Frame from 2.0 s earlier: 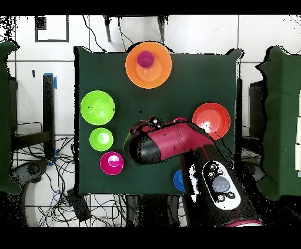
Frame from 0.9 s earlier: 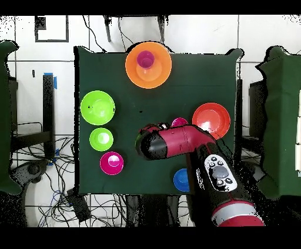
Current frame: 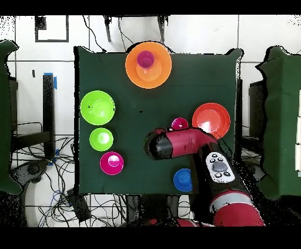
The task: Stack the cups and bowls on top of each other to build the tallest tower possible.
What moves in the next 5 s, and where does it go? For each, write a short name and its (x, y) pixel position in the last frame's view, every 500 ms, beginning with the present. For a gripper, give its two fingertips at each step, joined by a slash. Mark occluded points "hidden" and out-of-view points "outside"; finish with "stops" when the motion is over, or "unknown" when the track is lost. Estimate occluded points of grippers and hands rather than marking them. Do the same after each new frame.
gripper: (159, 133)/(167, 131) (159, 131)/(168, 128) (151, 134)/(159, 131) (132, 137)/(140, 135) (122, 138)/(130, 136) (123, 140)/(131, 138) (122, 139)/(130, 137) (112, 136)/(121, 134) (106, 139)/(115, 137) (110, 145)/(119, 143) (115, 146)/(121, 145)

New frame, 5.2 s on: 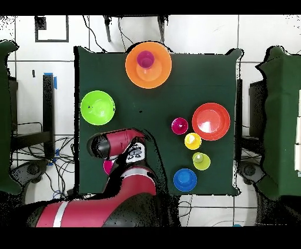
gripper: (118, 143)/(119, 143) (119, 139)/(119, 139) (119, 140)/(119, 140) (122, 142)/(122, 142) (126, 136)/(129, 136) (121, 131)/(131, 130) (112, 129)/(122, 128) (105, 134)/(114, 134) (97, 139)/(107, 139) (92, 145)/(101, 143) (94, 149)/(94, 149)

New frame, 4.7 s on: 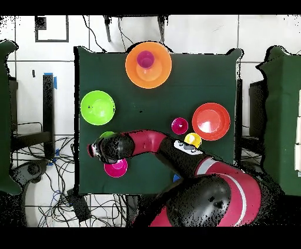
small green bowl: (109, 143) (107, 143) (106, 142) hidden (127, 132) (146, 129) (154, 125) (149, 105) (150, 98) (153, 88) (149, 84)
gripper: (92, 148)/(99, 146) (93, 148)/(93, 148) (94, 144)/(94, 144) (94, 145)/(94, 145) (113, 141)/(113, 141) (135, 136)/(135, 136) (144, 133)/(144, 133) (138, 114)/(138, 114) (136, 102)/(136, 102) (140, 93)/(140, 93) (139, 89)/(139, 89)

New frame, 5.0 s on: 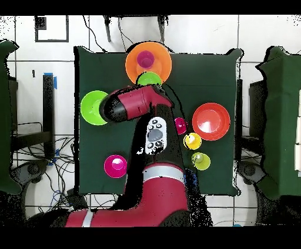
small green bowl: (149, 84) (145, 83) (147, 78) (150, 66) hidden hidden hidden hidden hidden hidden hidden
gripper: (137, 88)/(137, 88) (135, 88)/(135, 88) (137, 82)/(137, 82) (140, 70)/(140, 70) (141, 66)/(141, 66) (144, 60)/(144, 60) (145, 54)/(145, 54) (143, 55)/(143, 55) (138, 55)/(138, 55) (134, 56)/(134, 56) (134, 59)/(134, 59)

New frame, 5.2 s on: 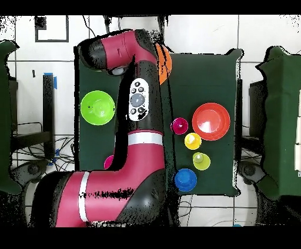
gripper: (135, 59)/(135, 59) (135, 59)/(135, 59) (135, 52)/(135, 52) (131, 51)/(139, 49) (130, 51)/(139, 49) (133, 49)/(137, 48) (134, 48)/(134, 48) (134, 48)/(134, 48) (131, 45)/(138, 43) (130, 40)/(139, 38) (130, 40)/(139, 37)

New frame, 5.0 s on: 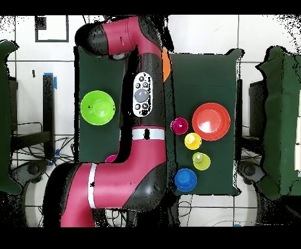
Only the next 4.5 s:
gripper: (130, 40)/(139, 37) (130, 43)/(139, 41) (131, 45)/(140, 42) (131, 45)/(141, 43) (137, 44)/(137, 44) (137, 44)/(137, 44) (137, 44)/(137, 44) (138, 45)/(138, 45) (139, 42)/(139, 42) (140, 39)/(140, 39)

